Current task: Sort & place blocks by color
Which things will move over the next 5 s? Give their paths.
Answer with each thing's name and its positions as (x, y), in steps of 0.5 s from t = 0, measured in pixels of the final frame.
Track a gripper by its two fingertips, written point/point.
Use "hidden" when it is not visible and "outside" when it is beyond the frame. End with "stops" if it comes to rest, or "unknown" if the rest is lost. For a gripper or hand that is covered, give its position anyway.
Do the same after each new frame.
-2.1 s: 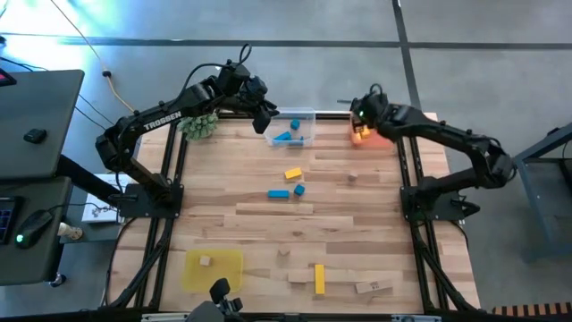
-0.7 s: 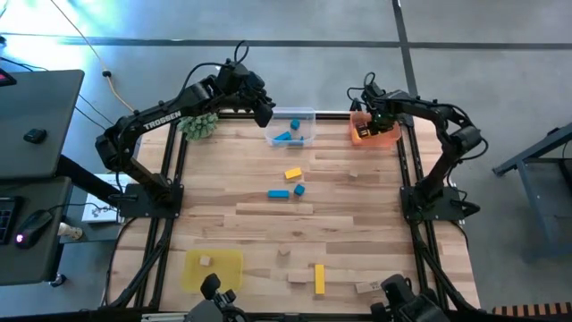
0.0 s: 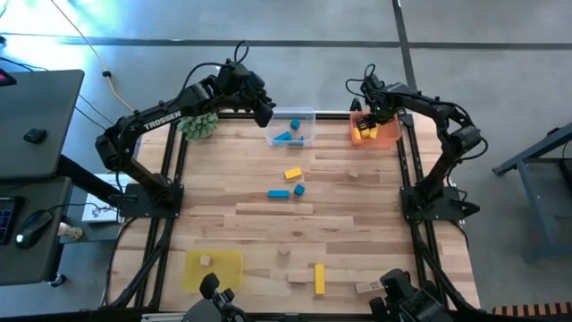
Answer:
robot's left gripper: (271, 101)/(275, 105) (274, 106)/(279, 111) (285, 133)/(289, 140) (288, 164)/(292, 172) (286, 192)/(290, 202) (287, 213)/(292, 222) (285, 228)/(291, 236) (282, 239)/(288, 246) (282, 239)/(287, 247) (284, 241)/(291, 251) (283, 247)/(290, 257)
robot's right gripper: (373, 125)/(380, 122) (367, 111)/(375, 109) (358, 102)/(365, 98) (340, 98)/(348, 94) (342, 109)/(350, 103) (339, 115)/(346, 109) (339, 116)/(346, 110) (339, 116)/(346, 110) (338, 116)/(346, 111) (336, 120)/(343, 114) (335, 121)/(343, 115)

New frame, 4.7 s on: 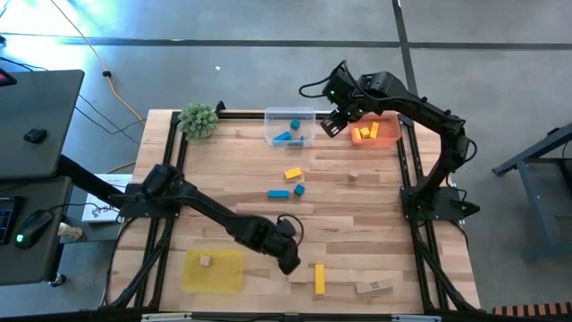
robot's left gripper: (285, 244)/(292, 254) (281, 248)/(288, 258) (281, 248)/(284, 254) (273, 243)/(276, 248) (249, 239)/(252, 245) (225, 254)/(228, 261) (213, 270)/(215, 277) (211, 272)/(213, 279) (212, 267)/(214, 274) (212, 263)/(213, 270) (208, 263)/(211, 273)
robot's right gripper: (335, 121)/(343, 115) (335, 121)/(343, 115) (335, 121)/(342, 115) (335, 121)/(342, 115) (334, 123)/(341, 117) (333, 125)/(339, 119) (326, 137)/(330, 129) (304, 158)/(306, 150) (296, 179)/(296, 170) (282, 190)/(280, 180) (276, 195)/(274, 182)

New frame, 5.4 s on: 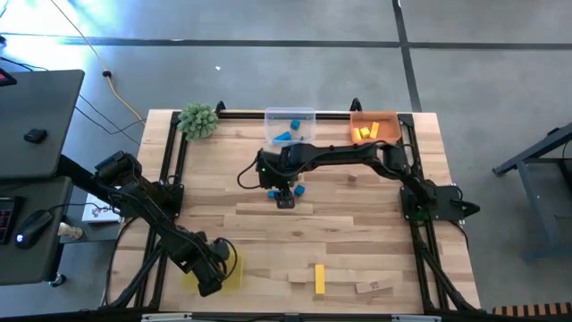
long blue block: (278, 193) (278, 193) (278, 193) (279, 176) (282, 147) (284, 118) (290, 124) (296, 129) (299, 132) stops
robot's left gripper: (207, 263)/(211, 275) (207, 261)/(210, 273) (205, 243)/(208, 255) (211, 203)/(216, 214) (215, 177)/(221, 188) (214, 153)/(222, 163) (236, 136)/(244, 145) (249, 133)/(256, 141) (266, 144)/(271, 153) (277, 154)/(281, 163) (281, 167)/(285, 177)
robot's right gripper: (277, 199)/(276, 187) (281, 199)/(280, 187) (281, 196)/(281, 192) (279, 189)/(280, 185) (274, 156)/(275, 152) (285, 124)/(287, 120) (296, 130)/(298, 127) (298, 135)/(301, 131) (296, 128)/(299, 122) (305, 108)/(310, 101) (312, 101)/(318, 96)

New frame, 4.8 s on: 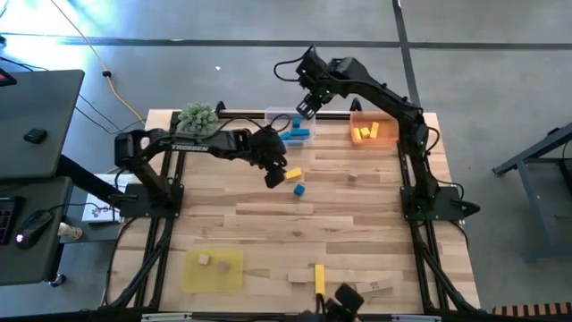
yellow rectangular block: (293, 174) (293, 174) (293, 174) (293, 174) (293, 173) (294, 172) (293, 165) (291, 153) (288, 141) (271, 123) (258, 118)
robot's left gripper: (282, 162)/(285, 171) (284, 167)/(288, 178) (286, 169)/(290, 179) (288, 169)/(291, 179) (287, 169)/(291, 179) (288, 169)/(291, 178) (289, 172)/(291, 176) (291, 162)/(293, 167) (286, 142)/(289, 147) (266, 123)/(269, 128) (252, 117)/(254, 123)
robot's right gripper: (311, 103)/(316, 97) (310, 104)/(316, 98) (309, 105)/(314, 99) (308, 106)/(314, 100) (308, 106)/(314, 100) (308, 106)/(314, 100) (309, 105)/(314, 99) (313, 101)/(318, 94) (305, 103)/(309, 97) (294, 105)/(298, 99) (283, 114)/(289, 107)

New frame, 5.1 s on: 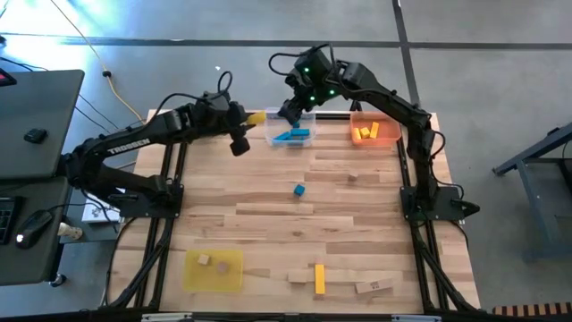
yellow rectangular block: (256, 118) (258, 117) (261, 116) (265, 115) (274, 123) (303, 123) (331, 123) (359, 123) (362, 121) stops
robot's left gripper: (251, 117)/(254, 123) (257, 118)/(259, 125) (261, 113)/(263, 120) (262, 110)/(264, 119) stops
robot's right gripper: (278, 115)/(285, 107) (264, 118)/(273, 113) (264, 115)/(273, 112) (267, 113)/(268, 112) (276, 120)/(278, 118) (314, 115)/(316, 114) (334, 119)/(335, 117) (358, 121)/(359, 119) (360, 116)/(362, 116) (362, 118)/(363, 118) (362, 120)/(368, 120)

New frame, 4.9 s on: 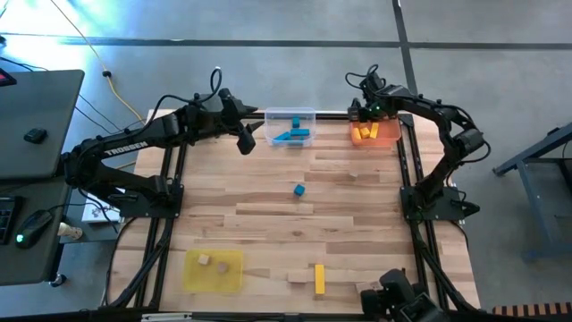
robot's left gripper: (258, 110)/(264, 121) (256, 112)/(262, 124) (255, 115)/(260, 128) (255, 116)/(260, 128) (255, 116)/(260, 128) (256, 130)/(262, 140) (262, 156)/(267, 165) (261, 179)/(265, 189) (260, 188)/(263, 198) (260, 188)/(263, 198) (261, 181)/(263, 193)
robot's right gripper: (362, 119)/(367, 119) (364, 121)/(371, 121) (357, 142)/(364, 140) (352, 173)/(361, 168) (356, 215)/(363, 205) (378, 251)/(380, 237) (381, 273)/(379, 258) (380, 287)/(377, 272) (381, 294)/(378, 279) (382, 290)/(381, 284) (375, 289)/(375, 282)

